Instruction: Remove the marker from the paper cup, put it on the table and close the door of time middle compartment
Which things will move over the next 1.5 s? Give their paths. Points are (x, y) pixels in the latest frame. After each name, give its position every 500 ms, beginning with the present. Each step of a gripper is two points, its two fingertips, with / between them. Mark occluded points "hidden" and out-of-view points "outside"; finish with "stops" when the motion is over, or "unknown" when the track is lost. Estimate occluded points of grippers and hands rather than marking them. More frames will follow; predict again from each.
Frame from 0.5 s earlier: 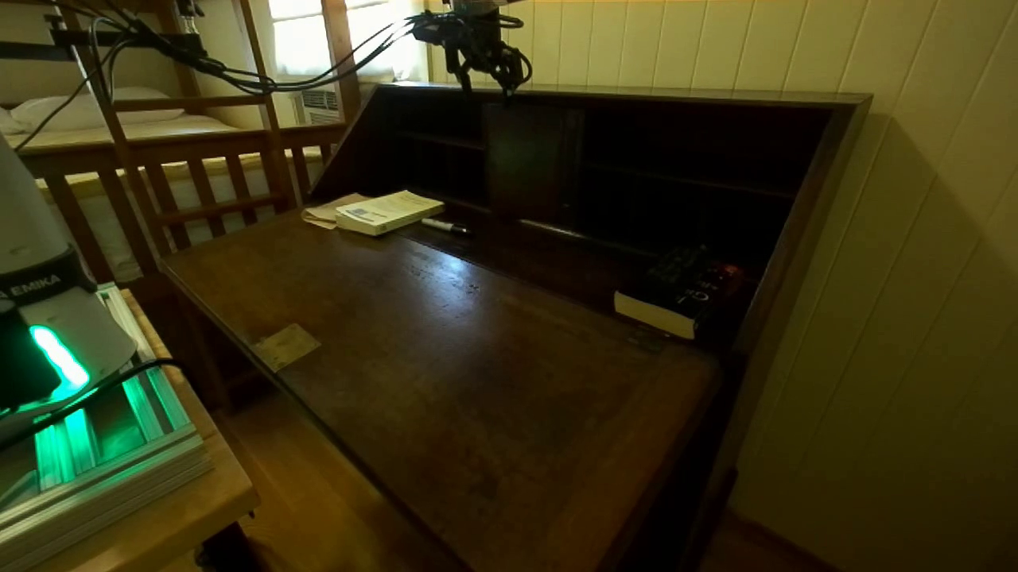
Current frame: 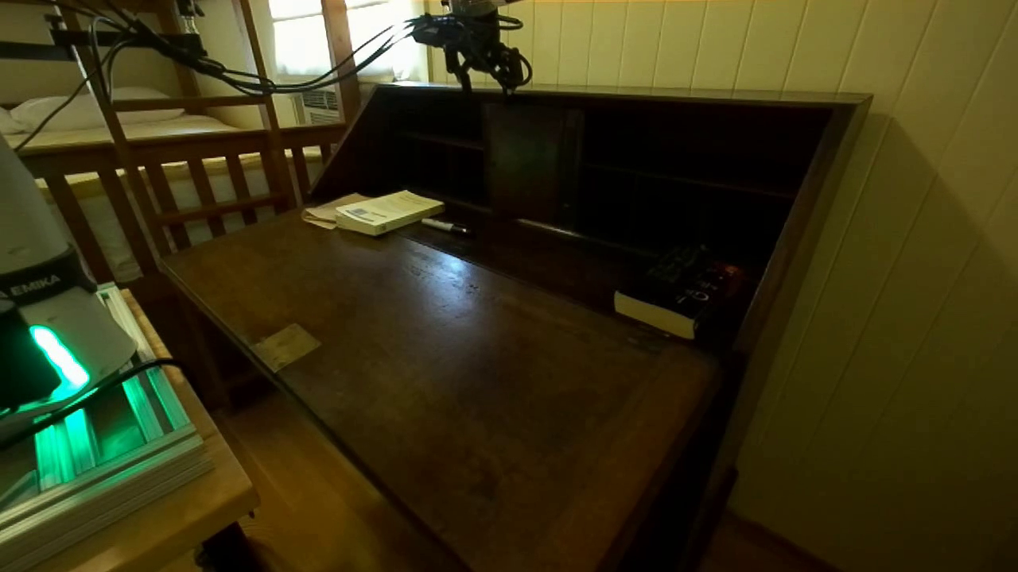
gripper: (507, 104)/(470, 95) (500, 82)/(461, 75) (495, 104)/(455, 101) (490, 124)/(451, 119)

